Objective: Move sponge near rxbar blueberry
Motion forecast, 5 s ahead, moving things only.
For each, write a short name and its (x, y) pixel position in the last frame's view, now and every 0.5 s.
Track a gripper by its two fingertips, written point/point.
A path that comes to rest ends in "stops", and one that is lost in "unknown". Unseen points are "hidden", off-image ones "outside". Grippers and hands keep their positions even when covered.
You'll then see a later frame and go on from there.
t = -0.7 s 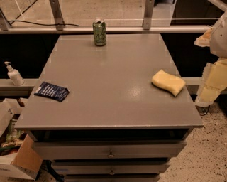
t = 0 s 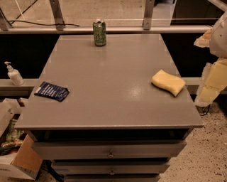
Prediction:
yellow sponge: (168, 82) (168, 82) (168, 82) (168, 82) (167, 80) (166, 78) (165, 76) (162, 72) (158, 67) (149, 62) (126, 64)
robot gripper with yellow fingers: (201, 105)/(195, 43) (183, 105)/(182, 55) (173, 102)/(176, 62) (169, 99)/(174, 66) (170, 96)/(173, 68) (169, 89)/(171, 71) (168, 86)/(170, 70) (166, 82)/(168, 66) (162, 76)/(164, 60) (153, 72)/(156, 55) (131, 74)/(133, 57)

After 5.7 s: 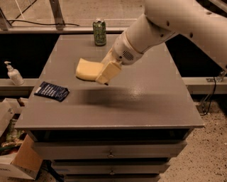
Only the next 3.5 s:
yellow sponge: (93, 71) (82, 80) (76, 85) (77, 86) (80, 85) stops
robot gripper with yellow fingers: (99, 82)/(101, 64) (87, 90)/(90, 73) (81, 95)/(84, 78) (82, 96)/(85, 79) (84, 95)/(87, 78) (83, 97)/(91, 73) (90, 99)/(100, 70) (101, 100)/(113, 70)

